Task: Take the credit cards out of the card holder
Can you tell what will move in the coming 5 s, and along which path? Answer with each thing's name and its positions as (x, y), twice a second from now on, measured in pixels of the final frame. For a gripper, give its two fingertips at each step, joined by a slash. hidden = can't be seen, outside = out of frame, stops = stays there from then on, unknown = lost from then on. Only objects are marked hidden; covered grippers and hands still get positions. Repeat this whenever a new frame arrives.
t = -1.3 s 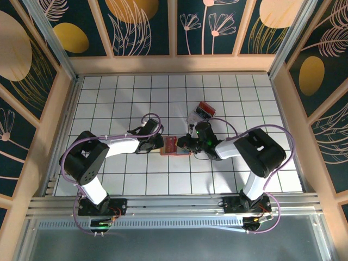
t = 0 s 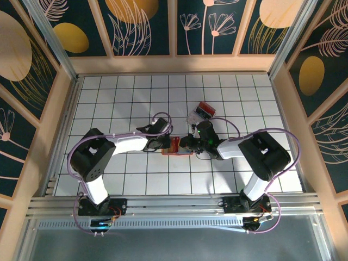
red credit card: (173, 145) (176, 143) (179, 141) (183, 133) (189, 115) (199, 108) (205, 108) stops
robot's left gripper: (164, 143)/(167, 143) (165, 142)/(167, 142) (165, 141)/(167, 141) (163, 139)/(166, 139) (157, 134)/(166, 135) (154, 135)/(169, 135) (152, 135)/(170, 134) (152, 135)/(170, 134) (151, 134)/(169, 134) (150, 134)/(168, 133) (138, 127)/(156, 124)
robot's right gripper: (179, 144)/(179, 144) (175, 142)/(177, 143) (179, 143)/(179, 143) (186, 136)/(186, 136) (191, 117)/(191, 117) (202, 110)/(202, 110) (209, 104)/(209, 104) (205, 105)/(205, 105) (207, 108)/(207, 108) (205, 111)/(208, 108) (211, 105)/(217, 102)

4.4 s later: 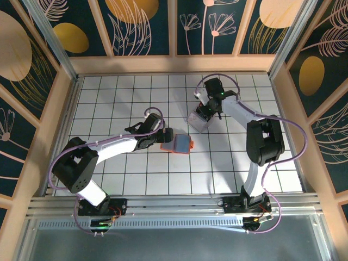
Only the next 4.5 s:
robot's left gripper: (151, 134)/(169, 133) (142, 129)/(160, 127) (111, 127)/(131, 122) (89, 131)/(109, 124) (82, 127)/(102, 120) (94, 121)/(114, 119) (97, 119)/(117, 118) (91, 122)/(110, 118) stops
robot's right gripper: (205, 111)/(208, 109) (208, 105)/(213, 103) (230, 113)/(249, 115) (241, 122)/(260, 130) (244, 117)/(263, 124) (245, 115)/(264, 122) (243, 117)/(262, 124) (245, 120)/(263, 127) (241, 122)/(259, 126) (233, 117)/(250, 118)

